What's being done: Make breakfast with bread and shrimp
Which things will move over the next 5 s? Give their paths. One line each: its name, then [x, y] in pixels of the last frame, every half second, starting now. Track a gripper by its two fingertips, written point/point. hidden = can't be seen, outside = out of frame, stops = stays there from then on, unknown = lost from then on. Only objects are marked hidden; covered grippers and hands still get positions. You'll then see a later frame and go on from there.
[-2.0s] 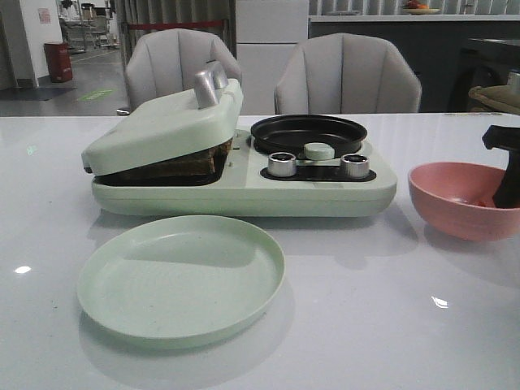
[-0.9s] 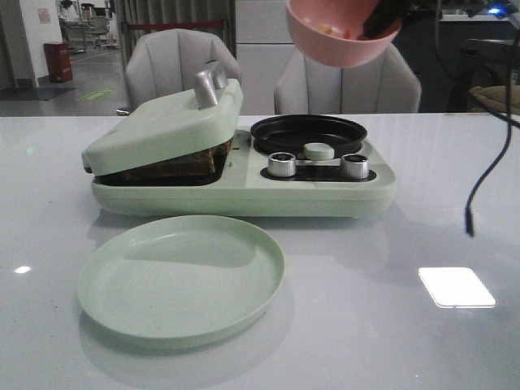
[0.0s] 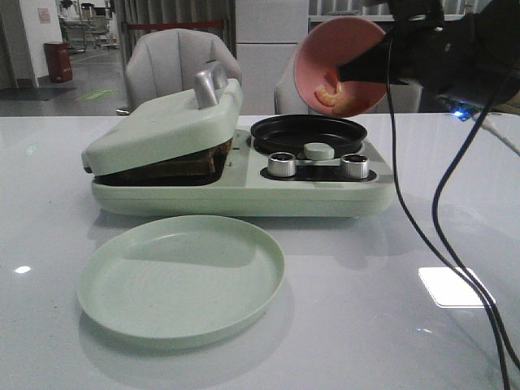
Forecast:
pink bowl: [341, 67] [316, 89] [312, 68] [309, 46] [329, 22] [383, 29] [439, 102] [492, 174] [487, 203] [489, 210] [491, 216]
shrimp: [333, 93] [316, 127] [315, 133] [315, 139] stops
robot's right gripper: [378, 57]/[392, 54] [344, 59]/[356, 50] [331, 35]/[340, 22] [347, 19]/[360, 14] [347, 26]/[361, 29] outside outside outside outside outside outside

